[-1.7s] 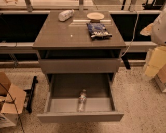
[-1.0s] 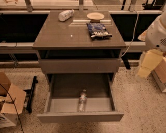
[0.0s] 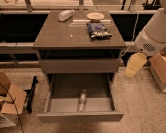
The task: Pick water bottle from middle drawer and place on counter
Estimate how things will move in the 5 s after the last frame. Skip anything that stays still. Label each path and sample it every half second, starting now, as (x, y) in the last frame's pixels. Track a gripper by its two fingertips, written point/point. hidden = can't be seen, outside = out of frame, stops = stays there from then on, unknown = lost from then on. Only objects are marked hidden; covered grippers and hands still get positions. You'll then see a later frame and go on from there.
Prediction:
robot gripper with yellow fingers: (127, 78)/(126, 71) (112, 81)/(114, 75) (98, 83)/(101, 79) (95, 85)/(100, 81) (92, 87)/(100, 83) (87, 87)/(99, 84) (83, 88)/(99, 85) (80, 88)/(98, 85) (74, 90)/(95, 87) (71, 93)/(92, 94) (71, 97)/(90, 100)

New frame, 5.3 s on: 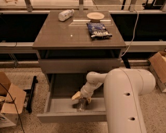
clear plastic water bottle: (82, 101) (83, 100) (83, 99) (83, 96) (88, 92) (96, 87) (109, 80) (109, 59) (102, 35) (100, 33) (96, 28)
robot gripper with yellow fingers: (73, 99)/(89, 103) (75, 99)/(88, 102) (78, 99)/(87, 100) (81, 97)/(87, 98) (85, 94)/(90, 94) (94, 90)/(98, 89) (106, 83)/(110, 82) (107, 63)/(110, 62) (99, 38)/(103, 38) (97, 37)/(101, 37) (94, 33)/(98, 32)

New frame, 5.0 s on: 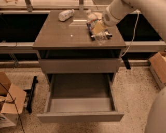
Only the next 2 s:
clear plastic water bottle: (96, 28) (87, 20) (79, 21) (72, 27) (65, 33)
robot gripper with yellow fingers: (94, 33)/(98, 32) (85, 25)/(89, 25) (77, 27)/(81, 25) (70, 32)/(73, 29) (63, 38)/(66, 32)

